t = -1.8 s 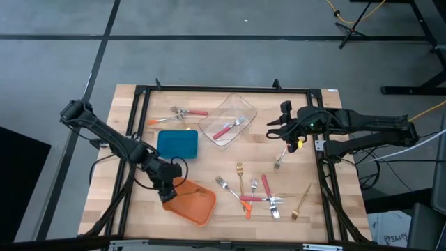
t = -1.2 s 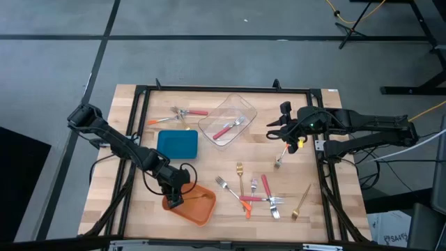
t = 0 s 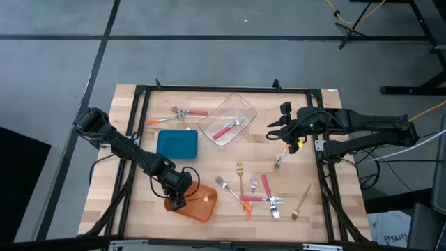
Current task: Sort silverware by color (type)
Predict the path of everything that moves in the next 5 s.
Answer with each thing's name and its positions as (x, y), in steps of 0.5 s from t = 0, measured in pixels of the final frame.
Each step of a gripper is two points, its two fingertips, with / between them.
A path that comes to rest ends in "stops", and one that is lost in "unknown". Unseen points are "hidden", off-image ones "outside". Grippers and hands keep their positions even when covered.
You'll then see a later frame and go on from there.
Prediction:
robot's left gripper: (180, 200)/(180, 202) (176, 204)/(177, 206) (187, 197)/(187, 198) (203, 170)/(204, 171) (214, 151)/(214, 153) (214, 144)/(215, 146) (214, 135)/(214, 138) stops
robot's right gripper: (269, 132)/(268, 126) (269, 132)/(268, 127) (270, 133)/(269, 127) (271, 133)/(270, 128) (270, 142)/(269, 136) (269, 143)/(269, 139) (264, 164)/(267, 161) (270, 187)/(274, 184) (270, 196)/(273, 194) stops

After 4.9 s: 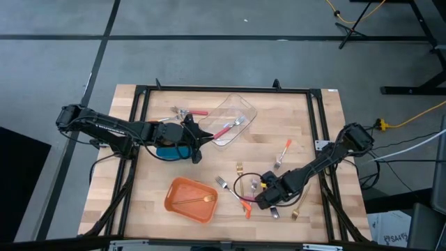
pink-handled fork: (270, 197) (270, 197) (270, 197) (270, 196) (270, 196) (270, 196) (270, 195) (271, 186) (265, 170) (254, 147) (241, 118)
robot's left gripper: (214, 135)/(214, 137) (214, 135)/(214, 137) (214, 135)/(214, 137) (214, 135)/(214, 137) (214, 135)/(214, 137) (214, 135)/(214, 137) (214, 135)/(214, 137) (214, 135)/(214, 138) (210, 142)/(211, 144) (204, 152)/(204, 155) (203, 156)/(203, 159)
robot's right gripper: (268, 198)/(271, 196) (268, 197)/(272, 195) (269, 196)/(271, 195) (269, 195)/(269, 195) (268, 194)/(269, 194) (268, 195)/(268, 195) (270, 193)/(270, 193) (271, 185)/(272, 185) (264, 170)/(264, 170) (253, 148)/(253, 148) (239, 124)/(239, 123)

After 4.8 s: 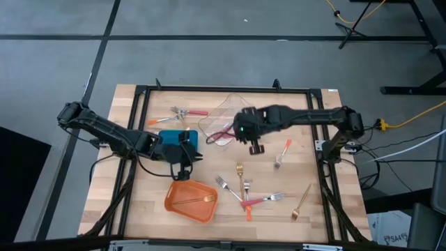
pink-handled fork: (245, 128) (237, 114) (233, 115) (232, 122) (231, 125) stops
robot's right gripper: (245, 133)/(245, 132) (233, 115)/(233, 114) (232, 114)/(232, 114) (231, 121)/(231, 121) (231, 124)/(231, 124) (231, 126)/(230, 125) (230, 126)/(229, 123) (231, 127)/(228, 123) (231, 127)/(228, 123) (232, 126)/(229, 122) (241, 124)/(240, 119)

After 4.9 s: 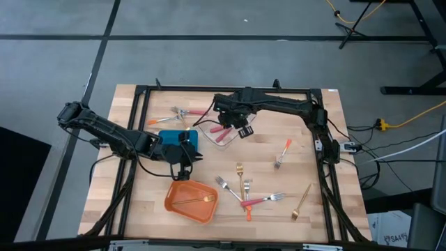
orange-handled fork: (283, 154) (283, 154) (283, 154) (283, 154) (283, 154) (283, 154) (282, 154) (282, 153) (281, 153) (271, 147) (260, 151)
robot's left gripper: (203, 156)/(203, 158) (203, 150)/(204, 152) (204, 139)/(205, 141) (204, 128)/(204, 130) (203, 126)/(204, 128) (203, 126)/(204, 128) (203, 126)/(204, 128) (203, 126)/(204, 128) (203, 126)/(204, 128) (203, 127)/(204, 129) (207, 129)/(208, 131)
robot's right gripper: (237, 123)/(235, 118) (251, 133)/(251, 128) (282, 141)/(286, 136) (284, 150)/(289, 149) (282, 153)/(287, 153) (280, 154)/(285, 154) (282, 154)/(283, 154) (281, 154)/(282, 154) (279, 153)/(279, 153) (265, 148)/(265, 148) (257, 152)/(257, 152)

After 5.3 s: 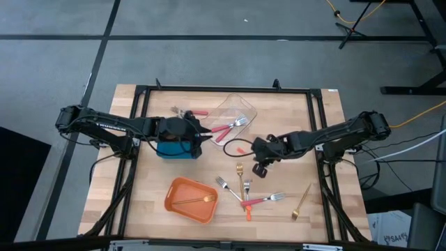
orange-handled fork: (254, 157) (251, 151) (245, 147) (239, 143) (236, 142) stops
robot's left gripper: (212, 131)/(213, 136) (219, 134)/(220, 140) (221, 137)/(223, 141) (221, 137)/(223, 140) (221, 139)/(223, 141) (221, 139)/(223, 140) (221, 138)/(224, 139) (224, 138)/(226, 139) stops
robot's right gripper: (254, 159)/(254, 159) (249, 153)/(249, 153) (242, 146)/(242, 146) (241, 144)/(241, 144) (235, 141)/(235, 141) stops

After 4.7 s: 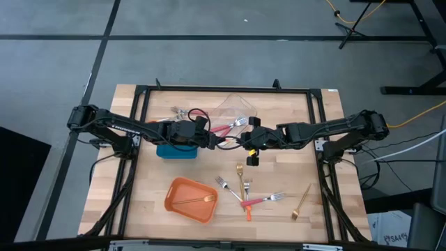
orange-handled fork: (236, 142) (236, 142) (231, 137) (224, 130) (190, 117) (184, 125) (178, 133) (175, 137) hidden hidden hidden
robot's left gripper: (225, 139)/(225, 139) (225, 139)/(225, 139) (225, 139)/(225, 139) (213, 128)/(213, 128) (177, 118)/(177, 118) (165, 126)/(165, 126) (171, 133)/(171, 133) (173, 135)/(173, 135) (174, 138)/(174, 138) (172, 143)/(172, 143) (171, 144)/(173, 146)
robot's right gripper: (237, 141)/(237, 141) (237, 141)/(237, 141) (237, 143)/(237, 139) (250, 136)/(251, 130) (256, 135)/(257, 130) stops

